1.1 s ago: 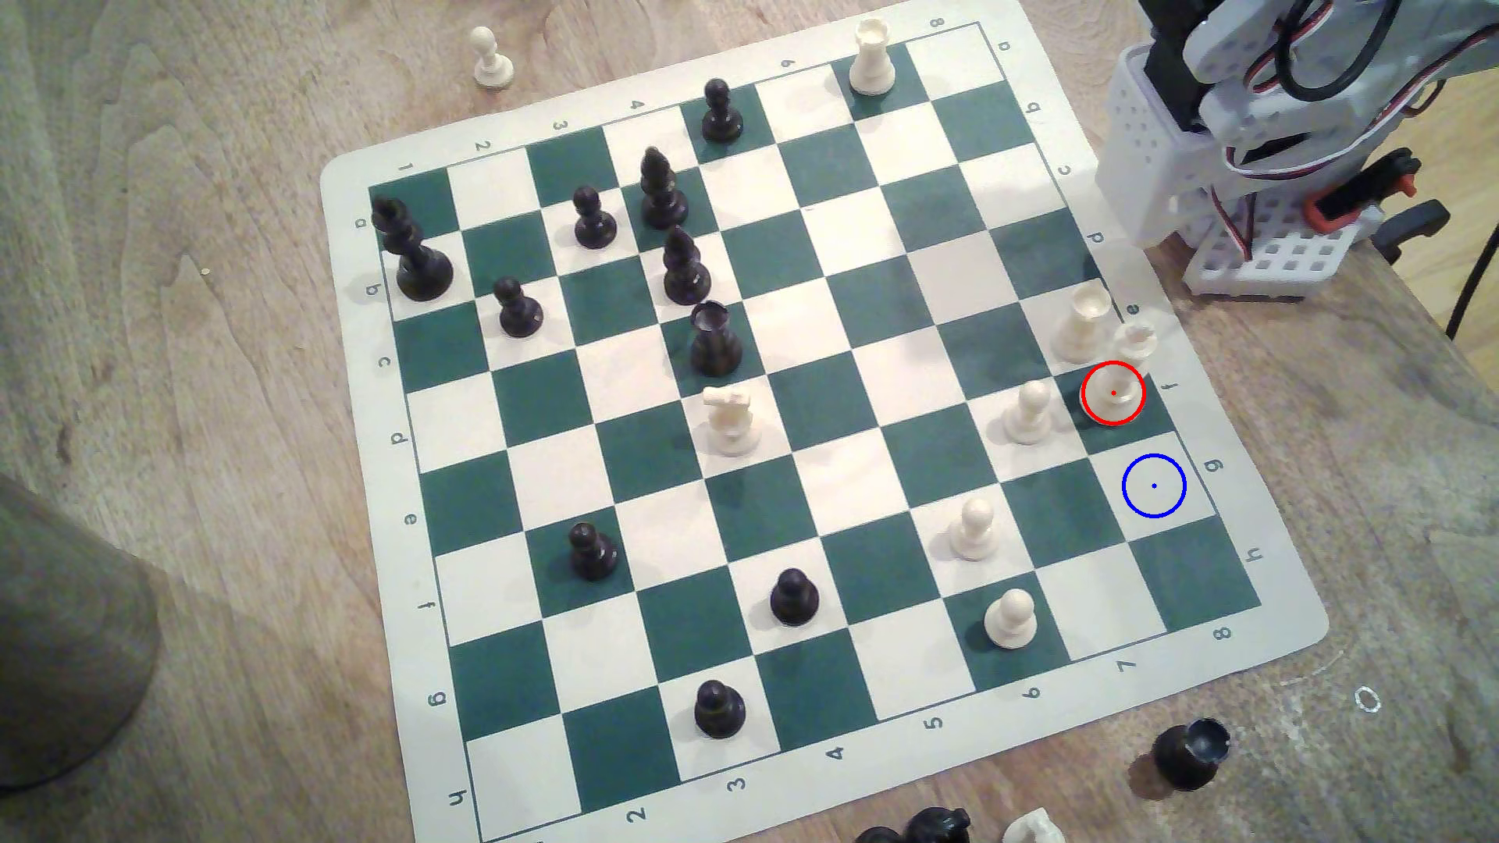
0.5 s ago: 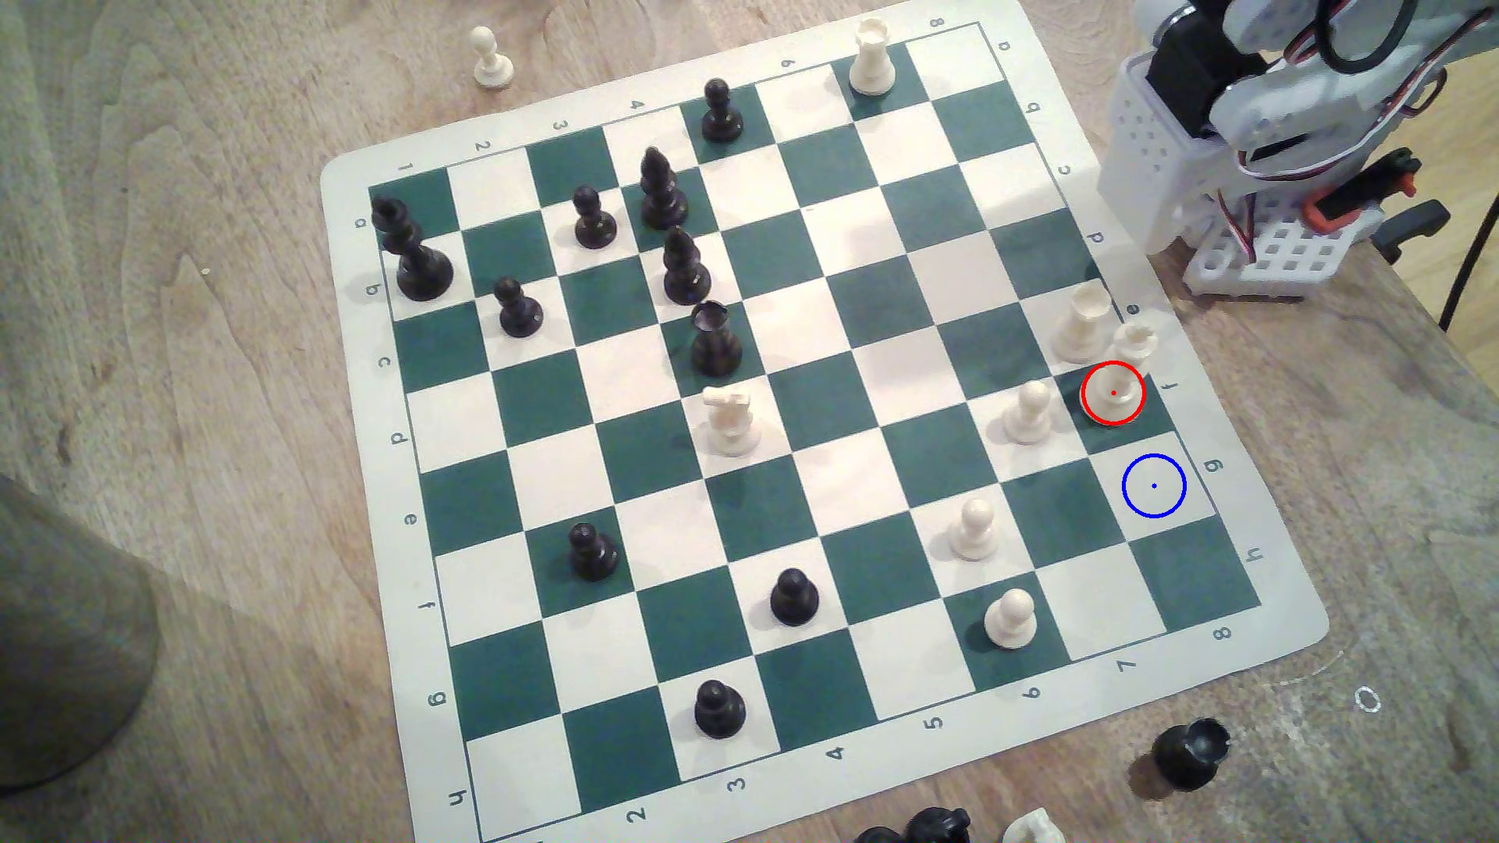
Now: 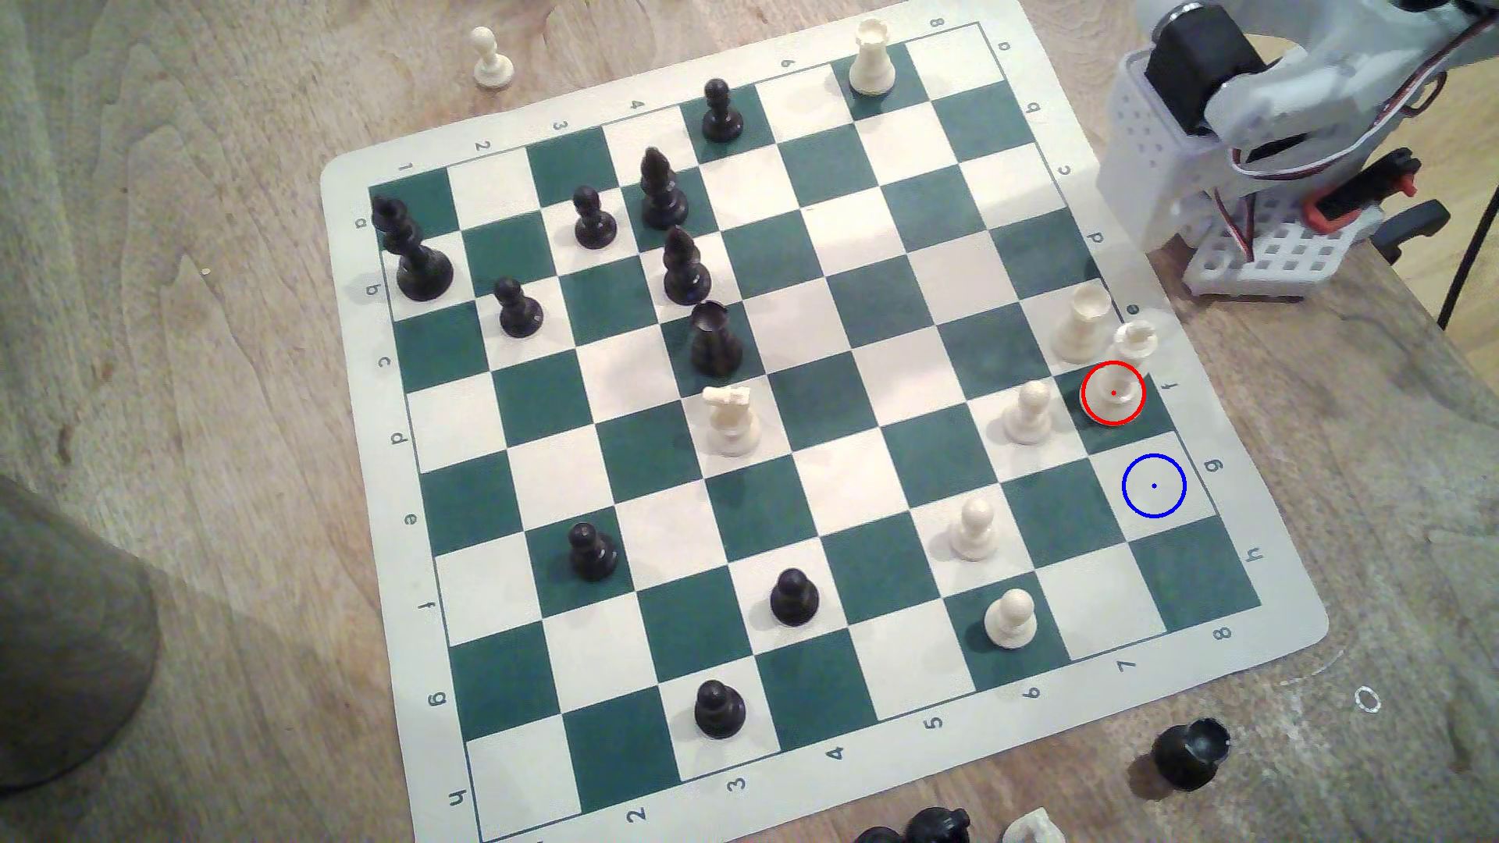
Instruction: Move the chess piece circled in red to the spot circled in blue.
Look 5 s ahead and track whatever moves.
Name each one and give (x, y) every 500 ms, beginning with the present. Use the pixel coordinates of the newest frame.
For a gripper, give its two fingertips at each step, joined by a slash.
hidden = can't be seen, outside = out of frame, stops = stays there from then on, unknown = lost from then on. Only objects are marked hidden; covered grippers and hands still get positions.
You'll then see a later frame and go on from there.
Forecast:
white gripper with orange tips: outside outside (942, 232)/(965, 241) (1047, 251)/(1098, 293) (1075, 260)/(1138, 305) (1103, 270)/(1178, 318) (1126, 289)/(1207, 338) (1119, 325)/(1196, 374) (1107, 352)/(1182, 400) (1104, 360)/(1169, 403) (1107, 358)/(1146, 386)

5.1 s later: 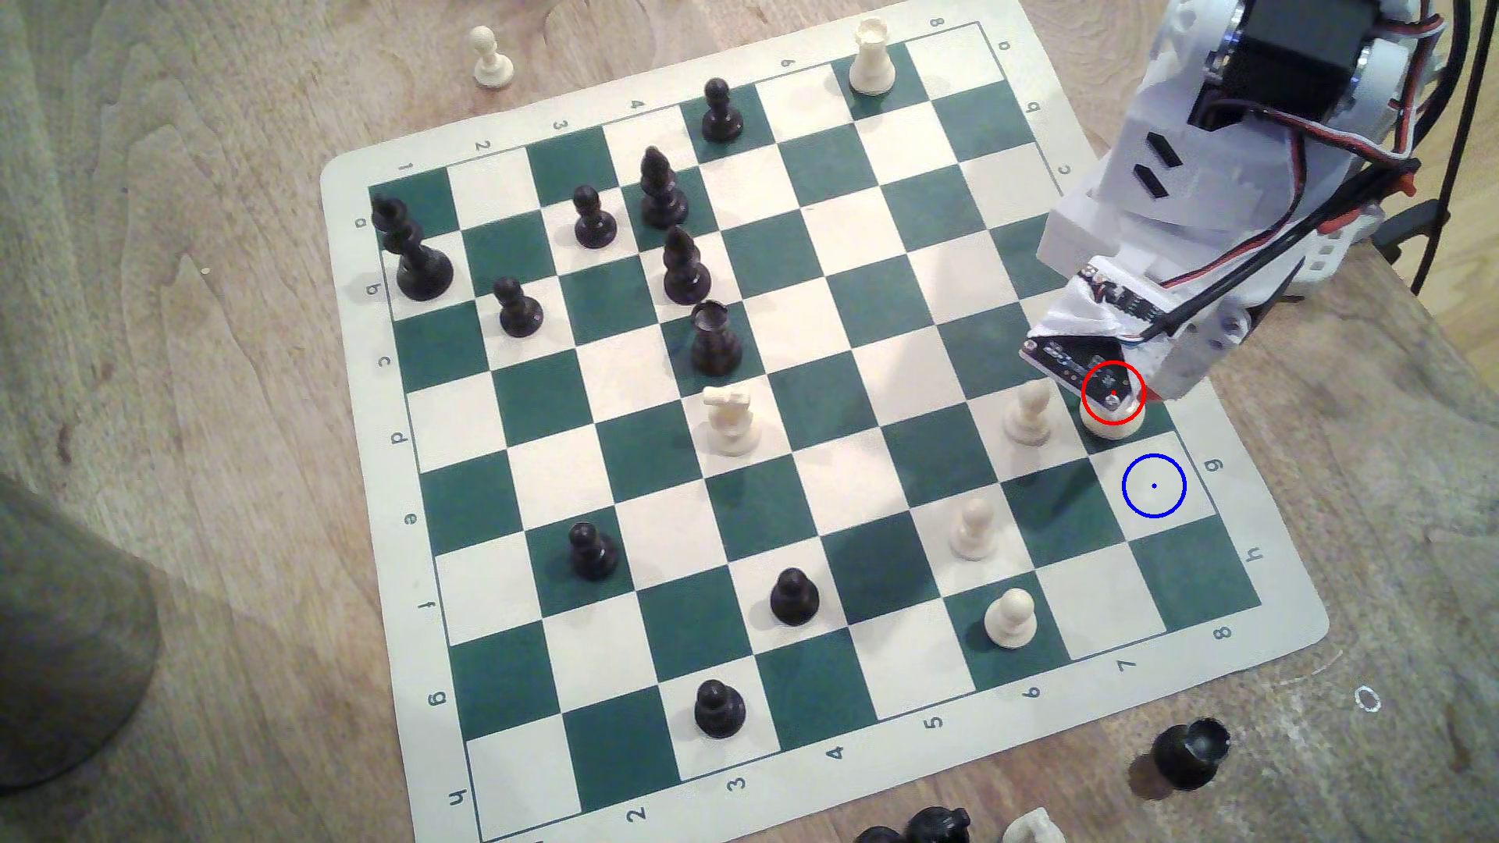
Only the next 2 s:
white gripper with orange tips: (1108, 358)/(1143, 384) (1121, 356)/(1154, 384) (1139, 405)/(1171, 431) (1156, 441)/(1189, 466) (1159, 449)/(1192, 474)

